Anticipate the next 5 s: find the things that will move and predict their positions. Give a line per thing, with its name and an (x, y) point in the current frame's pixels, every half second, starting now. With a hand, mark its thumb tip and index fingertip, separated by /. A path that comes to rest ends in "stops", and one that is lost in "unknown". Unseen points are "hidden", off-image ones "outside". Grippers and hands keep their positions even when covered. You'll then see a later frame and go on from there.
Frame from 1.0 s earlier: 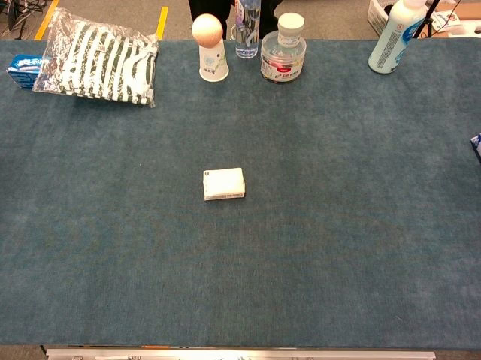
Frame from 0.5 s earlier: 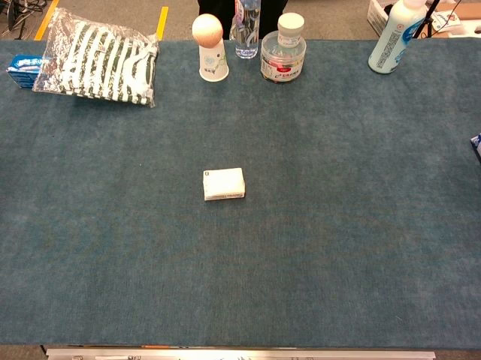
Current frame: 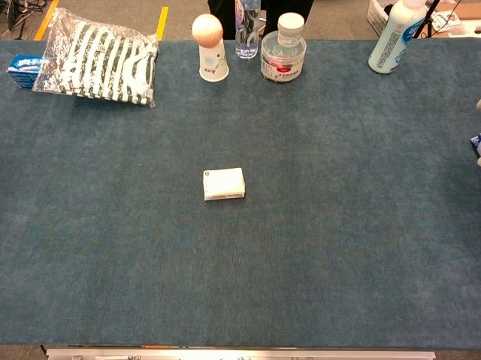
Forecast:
five-fingered robot hand: (479, 162)/(478, 106) (442, 161)/(435, 107) (373, 166)/(358, 112) (322, 175)/(305, 117) (289, 183)/(275, 127) (267, 196)/(252, 142) (246, 206)/(233, 154) (236, 198)/(228, 149) (233, 200)/(229, 158) (234, 199)/(234, 170) (235, 197)/(238, 172)

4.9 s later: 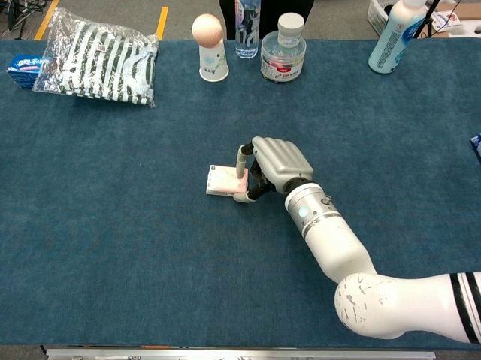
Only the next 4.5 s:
five-fingered robot hand: (235, 197)/(240, 176) (236, 196)/(233, 156) (238, 197)/(242, 175) (236, 191)/(234, 159) (242, 190)/(242, 152) (242, 191)/(247, 168) (239, 191)/(238, 159) (273, 184)/(258, 133) (368, 169)/(337, 115) (463, 160)/(453, 104)

